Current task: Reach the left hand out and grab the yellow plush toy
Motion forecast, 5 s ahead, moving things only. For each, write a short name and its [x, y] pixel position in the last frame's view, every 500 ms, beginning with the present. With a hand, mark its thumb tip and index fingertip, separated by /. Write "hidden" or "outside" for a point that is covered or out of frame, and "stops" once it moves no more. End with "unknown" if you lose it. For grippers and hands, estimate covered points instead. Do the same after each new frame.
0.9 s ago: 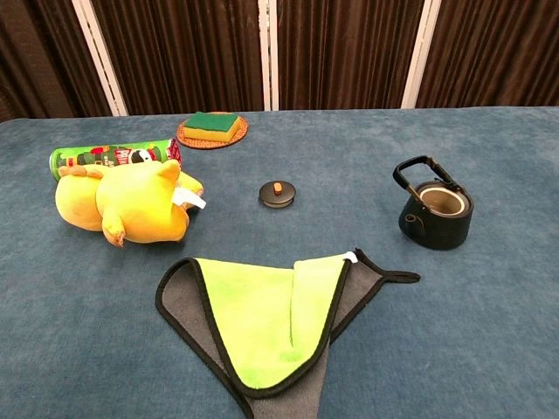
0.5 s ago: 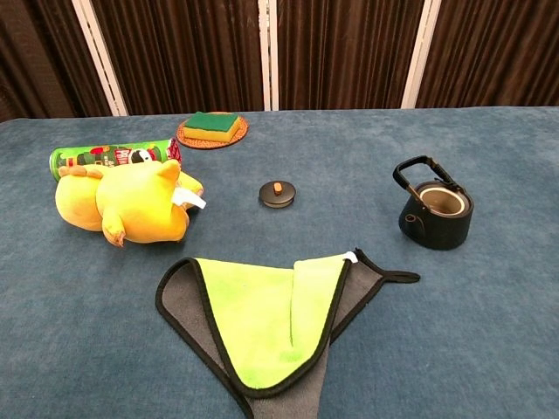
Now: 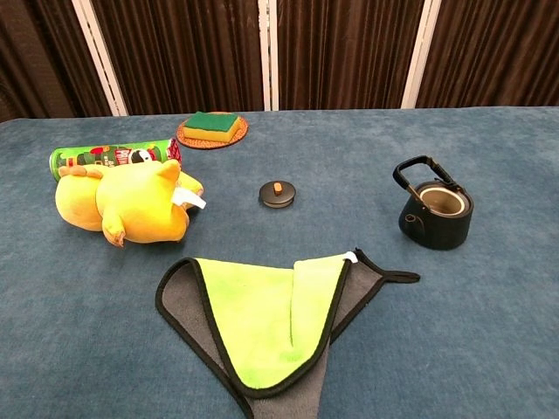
yellow plush toy: [129, 201] [129, 201] [129, 201] [129, 201] [136, 203] [140, 201] [124, 197] [102, 190] [123, 199] [135, 199] [125, 197]
five-fingered robot hand: outside outside [0, 181]/[59, 119] [68, 189]/[121, 149] [111, 202]/[159, 166] [151, 210]/[198, 175] [113, 204]/[152, 163] [79, 196]/[115, 157] [91, 201]/[131, 164] [122, 201]/[170, 162] [100, 188]/[155, 147]

